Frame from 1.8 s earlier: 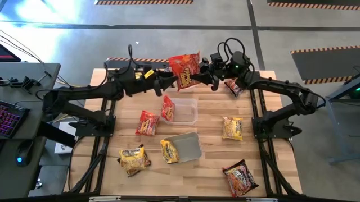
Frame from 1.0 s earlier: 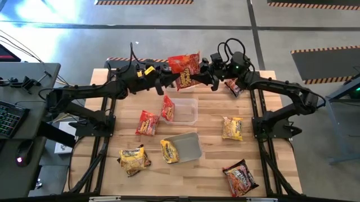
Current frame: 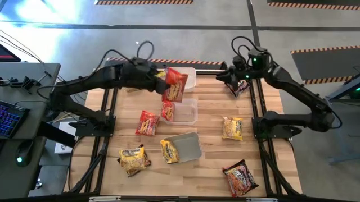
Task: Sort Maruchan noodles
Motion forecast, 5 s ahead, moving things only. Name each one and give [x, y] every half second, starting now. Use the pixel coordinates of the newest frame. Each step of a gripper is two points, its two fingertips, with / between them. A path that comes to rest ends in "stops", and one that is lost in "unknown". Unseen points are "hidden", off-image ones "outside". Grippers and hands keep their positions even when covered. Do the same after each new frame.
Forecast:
red noodle packet: [175, 85] [174, 92] [173, 100] [173, 107] [172, 108] [171, 110] [171, 110] [170, 110] [168, 112] stops
red noodle packet: [168, 108] [167, 108] [167, 108] [167, 108] [166, 108] [164, 108] [163, 108] [162, 109] [160, 111] [159, 114] [159, 114]
clear plastic container: [180, 112] [180, 111] [180, 110] [180, 109] [179, 109] [178, 109] [177, 109] [175, 109] [174, 112] [173, 114] [173, 114]
robot's left gripper: [170, 86]/[170, 86] [177, 103]/[177, 103] [174, 106]/[175, 106] [175, 104]/[175, 104] [174, 105]/[175, 105] [173, 107]/[173, 107] [172, 105]/[173, 105] [171, 106]/[171, 106] [172, 110]/[172, 110] [167, 111]/[170, 112] [169, 110]/[169, 110]
robot's right gripper: [216, 78]/[216, 76] [221, 83]/[221, 83] [222, 85]/[222, 85] [222, 85]/[222, 85] [222, 85]/[222, 85] [222, 85]/[222, 85] [222, 85]/[222, 85] [217, 94]/[217, 94] [204, 99]/[204, 99] stops

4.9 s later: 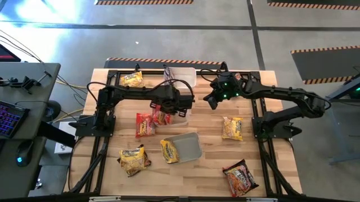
robot's left gripper: [168, 110]/[169, 110] [167, 112]/[171, 113] [169, 106]/[175, 108] [174, 105]/[175, 105] [174, 109]/[174, 109] [172, 108]/[172, 108] [171, 109]/[171, 109] [166, 111]/[166, 111] [162, 111]/[162, 111] [162, 110]/[163, 110] [161, 109]/[165, 111]
robot's right gripper: [204, 99]/[204, 99] [204, 99]/[204, 99] [203, 99]/[204, 99] [203, 99]/[204, 99] [200, 101]/[200, 100] [190, 108]/[191, 106] [185, 109]/[185, 109] stops

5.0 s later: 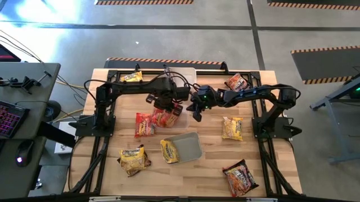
robot's left gripper: [161, 109]/[165, 111] [171, 107]/[175, 110] [177, 114]/[181, 117] [183, 118]/[184, 121] [169, 109]/[173, 111] [167, 110]/[174, 114] [168, 114]/[172, 115] [167, 115]/[167, 115] [163, 119]/[163, 119] [162, 118]/[166, 118] [161, 108]/[167, 110]

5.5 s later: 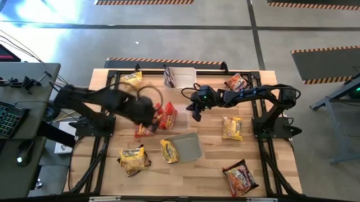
yellow noodle packet: [133, 159] [133, 159] [133, 159] [133, 160] [136, 165] [138, 167] [138, 166] [138, 165] stops
black fire noodle packet: [134, 160] [134, 160] [134, 160] [135, 161] [137, 165] [138, 167] [138, 167] [140, 168] [143, 171] stops
robot's left gripper: [150, 122]/[151, 123] [136, 151]/[136, 151] [127, 150]/[129, 156] [127, 152]/[128, 158] [132, 158]/[132, 159] [133, 159]/[133, 159] [131, 154]/[131, 155] [131, 151]/[129, 159] [135, 154]/[132, 161] [136, 157]/[136, 157] [132, 153]/[132, 158]
robot's right gripper: [187, 109]/[187, 109] [187, 108]/[187, 108] [187, 109]/[187, 109] [187, 109]/[187, 109] [187, 108]/[187, 108] [189, 103]/[189, 103] [189, 117]/[190, 113] [187, 120]/[189, 115] [186, 119]/[189, 114] [186, 120]/[188, 116] [186, 122]/[188, 117]

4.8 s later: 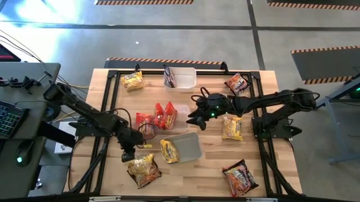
yellow noodle packet: [141, 164] [141, 164] [139, 160] [143, 150] [146, 140] [152, 116] [158, 92] [165, 82] [173, 81] [178, 79] [181, 78]
black fire noodle packet: [145, 172] [145, 172] [147, 173] [150, 174] stops
robot's left gripper: [133, 156]/[133, 158] [134, 152]/[133, 160] [135, 155]/[134, 158] [138, 154]/[138, 154] [139, 144]/[139, 144] [142, 132]/[142, 132] [149, 96]/[149, 96] [165, 87]/[165, 87] [176, 92]/[176, 92] [176, 83]/[176, 83] [179, 80]/[179, 80]
robot's right gripper: [187, 122]/[188, 117] [186, 119]/[187, 114] [185, 119]/[188, 114] [185, 119]/[187, 114] [184, 122]/[187, 118] [181, 119]/[182, 115] [182, 104]/[181, 104] [188, 89]/[183, 93] [191, 80]/[185, 86] [191, 81]/[185, 87] [195, 76]/[187, 81]

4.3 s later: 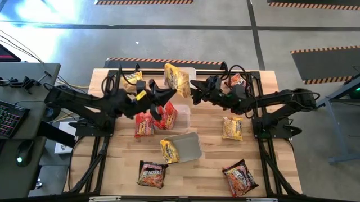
yellow noodle packet: [177, 80] [180, 78] [182, 76] [185, 75] [184, 78] [185, 77] [185, 78] [185, 80] [185, 80] [185, 88] [192, 110]
robot's left gripper: [177, 89]/[177, 89] [176, 78]/[176, 78] [184, 82]/[184, 82] [186, 86]/[186, 86] [185, 92]/[185, 92] [171, 95]/[171, 98] [172, 81]/[174, 86] [183, 82]/[185, 86] [184, 83]/[184, 84] [178, 87]/[179, 88] [186, 111]/[187, 111]
robot's right gripper: [191, 81]/[185, 87] [194, 78]/[187, 84] [196, 74]/[188, 79] [195, 74]/[189, 77] [192, 79]/[189, 80] [193, 76]/[190, 76] [192, 82]/[189, 80] [192, 79]/[190, 78] [192, 82]/[189, 80] [196, 81]/[192, 79] [208, 79]/[208, 76]

